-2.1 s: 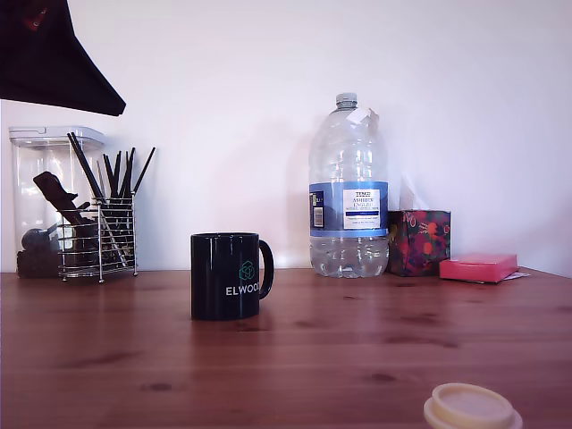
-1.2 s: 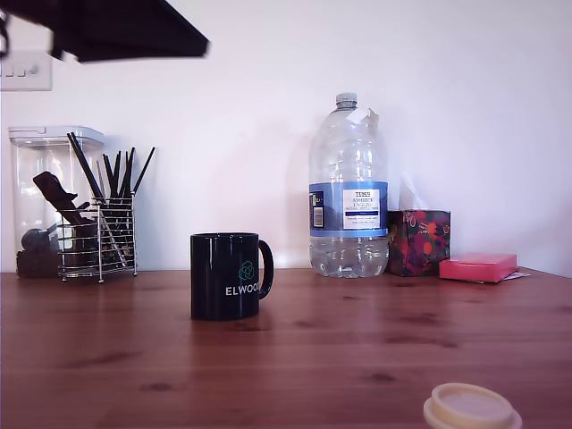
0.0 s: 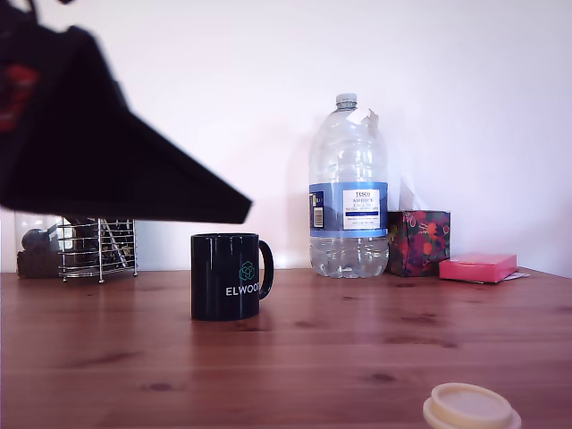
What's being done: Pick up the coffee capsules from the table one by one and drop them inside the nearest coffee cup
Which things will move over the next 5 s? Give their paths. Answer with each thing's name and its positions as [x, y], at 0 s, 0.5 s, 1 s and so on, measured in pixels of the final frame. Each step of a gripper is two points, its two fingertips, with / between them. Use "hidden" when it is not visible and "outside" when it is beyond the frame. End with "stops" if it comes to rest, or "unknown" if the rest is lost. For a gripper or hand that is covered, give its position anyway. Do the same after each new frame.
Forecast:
cream coffee capsule: [472, 422] [472, 422] [472, 422] [472, 422] [472, 422] [472, 422] [472, 422] [472, 422] [474, 423] [476, 424] [481, 398]
black robot gripper: [248, 213]/[238, 212] [195, 326]/[191, 313] [228, 341]/[219, 307] [310, 414]/[264, 373] [390, 427]/[338, 405] [469, 427]/[420, 427] [515, 427]/[455, 425] [509, 427]/[451, 425] [515, 427]/[467, 427] [520, 427]/[483, 427] [527, 425]/[489, 399]

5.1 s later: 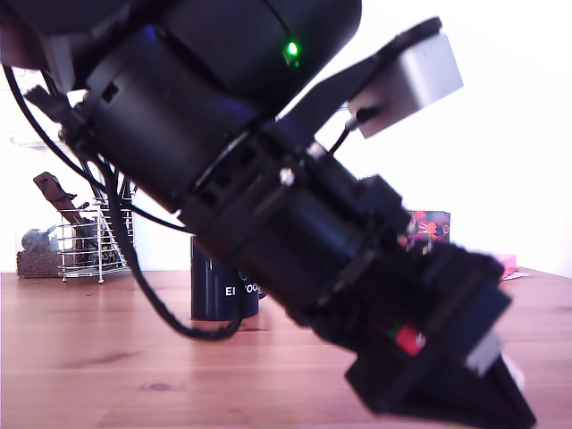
cream coffee capsule: [482, 392] [356, 211] [208, 143] [148, 149] [170, 177] [204, 181] [218, 208] [219, 228] [220, 233] hidden hidden
black robot gripper: [528, 425]/[490, 393] [387, 201]/[364, 196] [233, 132]/[214, 132] [171, 139]/[152, 140] [190, 170]/[171, 170] [223, 176]/[200, 178] [235, 205]/[210, 209] [237, 222]/[209, 227] [233, 203]/[205, 208] [218, 156]/[201, 159] [204, 110]/[198, 111]

